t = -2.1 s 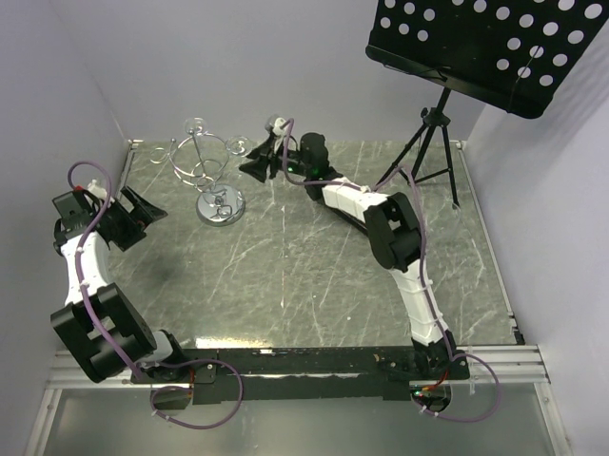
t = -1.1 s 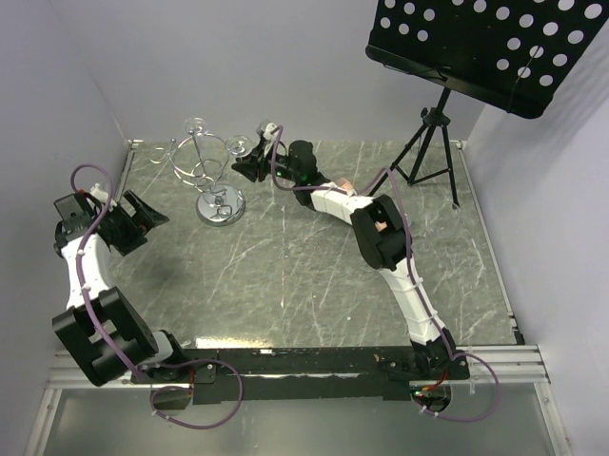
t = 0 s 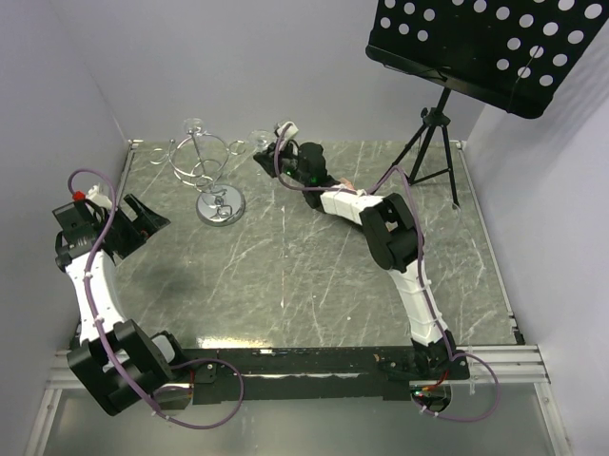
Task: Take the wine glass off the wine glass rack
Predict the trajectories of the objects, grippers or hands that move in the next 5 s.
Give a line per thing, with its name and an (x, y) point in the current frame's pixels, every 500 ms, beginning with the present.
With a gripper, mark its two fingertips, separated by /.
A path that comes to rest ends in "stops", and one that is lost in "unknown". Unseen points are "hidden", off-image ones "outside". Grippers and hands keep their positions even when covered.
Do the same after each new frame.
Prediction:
clear wine glass: (264, 164) (280, 162) (294, 171) (298, 183) (307, 193) (312, 196) (307, 205) (306, 210) (306, 213) (304, 222) (305, 223)
robot's left gripper: (145, 239)/(167, 221) (134, 215)/(163, 205) (171, 160)/(205, 185) (219, 181)/(232, 219) (241, 196)/(247, 231) (290, 206)/(286, 238) (302, 211)/(298, 239) (308, 211)/(306, 238) (310, 215)/(307, 238) (307, 221)/(305, 248) (306, 208)/(313, 240)
robot's right gripper: (254, 156)/(255, 155) (274, 149)/(276, 148) (287, 156)/(289, 156) (291, 162)/(292, 163) (299, 183)/(300, 184) (307, 180)/(308, 181) (298, 195)/(298, 197) (294, 204)/(294, 205) (294, 205)/(294, 206) (292, 190)/(305, 210) (313, 188)/(332, 198)

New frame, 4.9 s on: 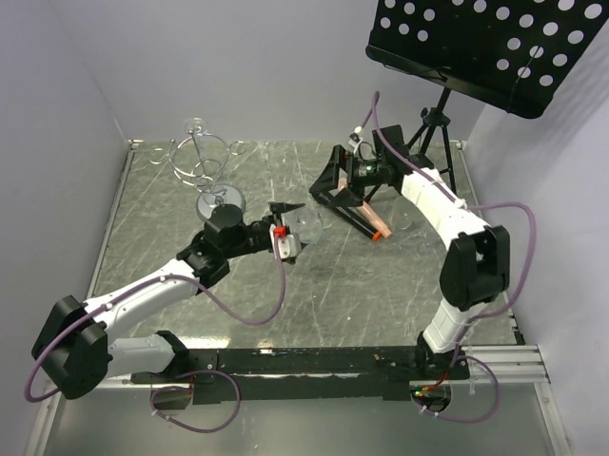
clear wine glass: (304, 223) (306, 222) (312, 220) (313, 219) (308, 220) (305, 219) (312, 201) (322, 183) stops
robot's left gripper: (305, 208)/(311, 239) (310, 209)/(323, 235) (309, 210)/(326, 230) (305, 202)/(325, 225) (283, 208)/(302, 236) (256, 217)/(279, 245) (240, 217)/(265, 243) (235, 214)/(260, 238) (232, 207)/(259, 232) (217, 179)/(248, 204) (135, 118)/(176, 126)
robot's right gripper: (310, 191)/(328, 204) (331, 178)/(355, 175) (337, 192)/(363, 183) (325, 205)/(349, 192) (304, 216)/(323, 195) (297, 221)/(315, 202) (297, 204)/(314, 188) (305, 177)/(324, 164) (309, 170)/(332, 158) (308, 165)/(335, 152) (318, 156)/(347, 142)

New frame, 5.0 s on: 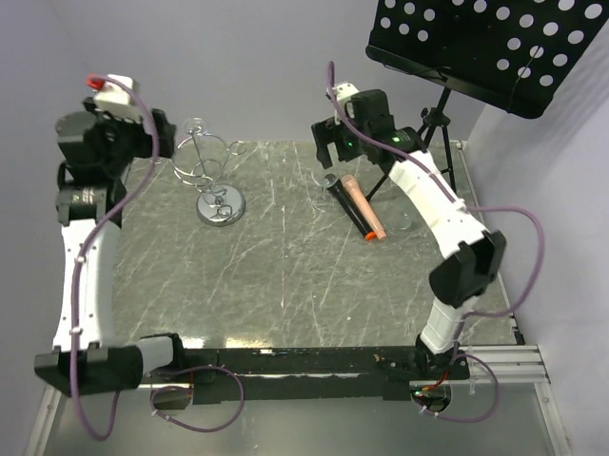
robot's left gripper: (134, 118)/(176, 126) (128, 149)/(161, 143) (160, 186)/(182, 175) (189, 191)/(197, 182) (196, 187)/(201, 181) (191, 185)/(201, 177) (183, 181)/(196, 175) (190, 180)/(207, 177) (190, 189)/(207, 190) (171, 174)/(189, 180) (176, 171)/(198, 176)
robot's right gripper: (318, 156)/(347, 142) (325, 167)/(355, 152) (323, 178)/(351, 163) (322, 180)/(350, 163) (324, 183)/(351, 166) (324, 184)/(351, 167) stops

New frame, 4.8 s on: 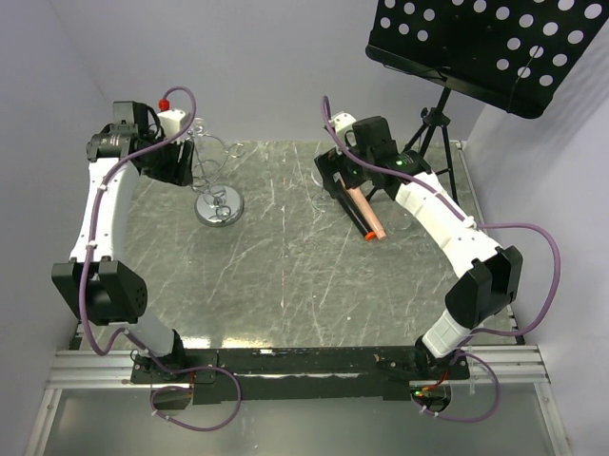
chrome wine glass rack: (207, 178) (207, 178) (207, 178) (205, 178) (204, 178) (201, 178) (199, 178) (194, 176) (188, 174) stops
clear wine glass: (202, 146) (202, 146) (202, 146) (204, 146) (207, 146) (210, 146) (211, 147) (214, 149) (215, 154) stops
robot's left gripper: (172, 175)/(193, 181) (181, 183)/(201, 186) (187, 186)/(199, 189) (192, 183)/(198, 185) (185, 184)/(186, 184) (178, 181)/(179, 182) (170, 179)/(175, 182) (150, 169)/(163, 176) (122, 151)/(142, 162) (101, 142)/(132, 154) (106, 136)/(141, 142)

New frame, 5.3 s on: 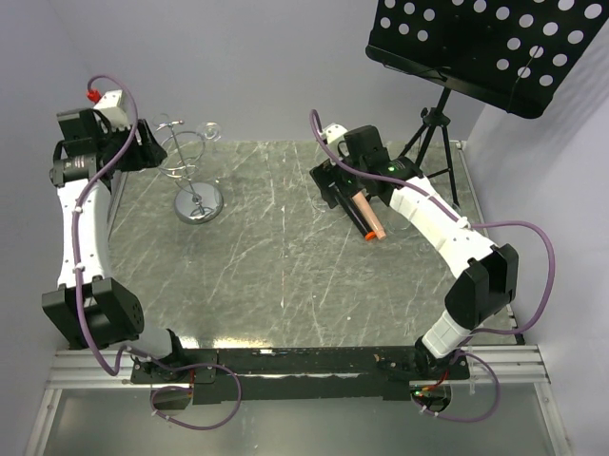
chrome wine glass rack: (186, 173) (186, 173) (186, 173) (186, 173) (182, 175) (176, 175) (170, 176) stops
clear wine glass: (215, 155) (215, 155) (215, 155) (215, 155) (211, 157) (210, 162) (205, 163) stops
robot's left gripper: (142, 155)/(165, 153) (136, 175)/(147, 158) (151, 171)/(154, 159) (158, 166)/(158, 165) (153, 169)/(153, 169) (144, 162)/(144, 162) (137, 168)/(138, 156) (124, 178)/(136, 162) (211, 177)/(233, 189) (215, 188)/(249, 199) (198, 183)/(229, 190)
robot's right gripper: (323, 197)/(349, 177) (325, 200)/(350, 180) (327, 201)/(352, 181) (327, 207)/(351, 184) (328, 208)/(351, 186) (325, 210)/(348, 187) (325, 209)/(348, 186) (324, 208)/(347, 185) (318, 202)/(341, 179) (344, 194)/(369, 168) (349, 192)/(374, 166)

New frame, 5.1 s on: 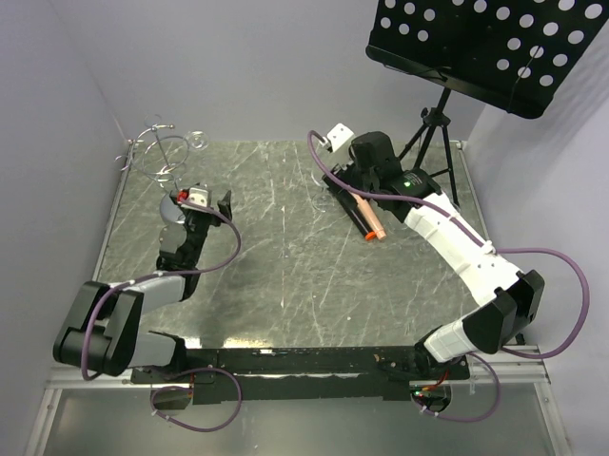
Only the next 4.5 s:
robot's left gripper: (200, 184)/(230, 191) (208, 187)/(233, 194) (208, 172)/(236, 180) (208, 166)/(235, 173) (212, 164)/(237, 170) (220, 185)/(248, 196) (220, 184)/(253, 199) (130, 118)/(168, 125) (138, 129)/(164, 129) (153, 129)/(170, 129)
robot's right gripper: (347, 190)/(373, 164) (344, 191)/(369, 166) (337, 193)/(361, 169) (341, 194)/(366, 172) (336, 195)/(361, 174) (325, 185)/(350, 166) (306, 168)/(330, 148) (305, 173)/(328, 154) (308, 183)/(332, 165) (308, 183)/(332, 165)

